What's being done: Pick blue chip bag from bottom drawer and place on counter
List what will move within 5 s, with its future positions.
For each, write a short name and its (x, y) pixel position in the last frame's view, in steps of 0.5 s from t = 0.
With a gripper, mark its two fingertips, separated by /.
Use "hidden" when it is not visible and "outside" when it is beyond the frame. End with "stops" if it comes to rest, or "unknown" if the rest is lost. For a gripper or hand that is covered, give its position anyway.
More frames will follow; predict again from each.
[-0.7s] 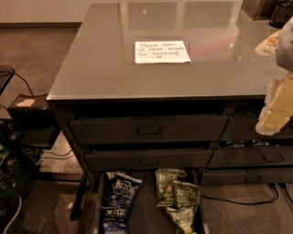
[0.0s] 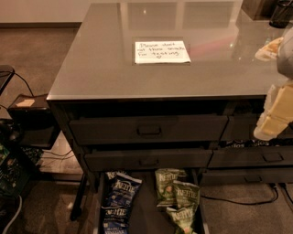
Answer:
robot gripper: (256, 56)/(257, 137) (232, 87)/(230, 164) (208, 118)/(203, 191) (195, 132)/(191, 201) (182, 145)/(178, 211) (168, 159)/(165, 220) (156, 170)/(152, 223) (155, 172)/(152, 226) (151, 176)/(150, 228) (142, 181)/(143, 230) (128, 187)/(127, 232)

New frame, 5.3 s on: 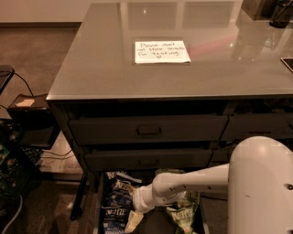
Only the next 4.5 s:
blue chip bag: (115, 223) (115, 223) (115, 223) (115, 223) (115, 223) (116, 223) (116, 223) (117, 223) (119, 224) (124, 219)
robot gripper: (128, 187)/(127, 232) (126, 188)/(125, 232) (119, 190)/(121, 231) (114, 194)/(116, 230) (112, 199)/(114, 226) (112, 203)/(114, 223) (114, 206)/(114, 220) (116, 208)/(116, 218) (118, 211)/(118, 217) (122, 206)/(123, 210)

